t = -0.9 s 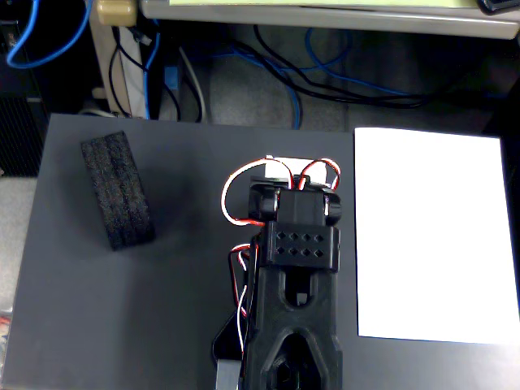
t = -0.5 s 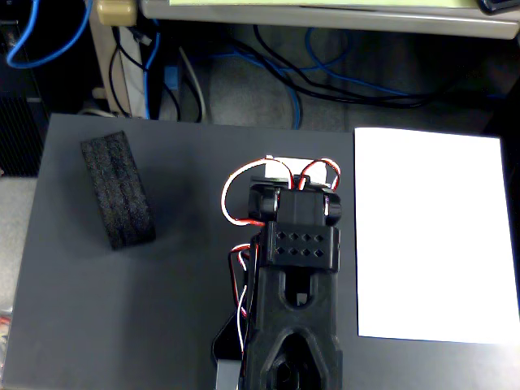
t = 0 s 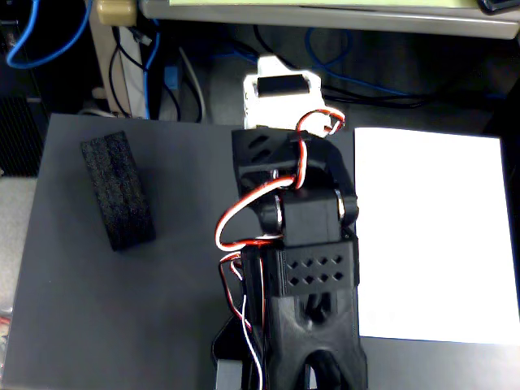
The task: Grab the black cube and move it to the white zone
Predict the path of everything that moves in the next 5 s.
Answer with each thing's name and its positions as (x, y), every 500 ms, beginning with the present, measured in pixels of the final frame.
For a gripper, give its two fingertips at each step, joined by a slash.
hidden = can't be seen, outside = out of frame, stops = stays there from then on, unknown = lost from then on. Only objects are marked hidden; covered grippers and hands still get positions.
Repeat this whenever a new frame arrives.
black foam block: (118, 190) (118, 190) (118, 190) (118, 190) (120, 190) (129, 188) (133, 184) (174, 81) (390, 85) (432, 129) (454, 158)
white robot gripper: (264, 63)/(270, 58) (180, 81)/(190, 74) (139, 127)/(159, 117) (104, 183)/(151, 158) (75, 187)/(148, 157) (96, 206)/(155, 177) (114, 208)/(157, 182) (149, 91)/(197, 85) (384, 65)/(409, 102) (415, 112)/(440, 154) (428, 141)/(457, 188)

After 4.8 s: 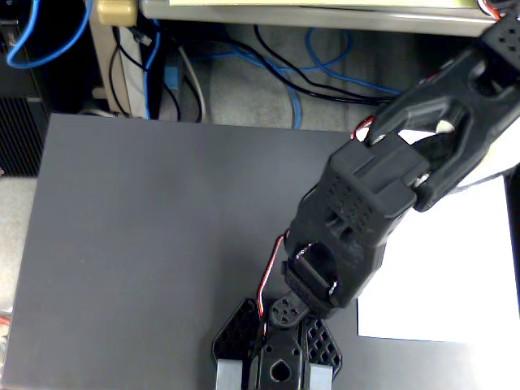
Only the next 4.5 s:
black foam block: (457, 155) (451, 162) (445, 168) (441, 174) (431, 185) stops
white robot gripper: (433, 141)/(458, 186) (421, 142)/(454, 190) (411, 145)/(451, 194) (408, 150)/(451, 198) (412, 144)/(459, 189) (438, 108)/(483, 154) outside (271, 71)/(275, 63) (271, 118)/(275, 111) (272, 169)/(277, 162)

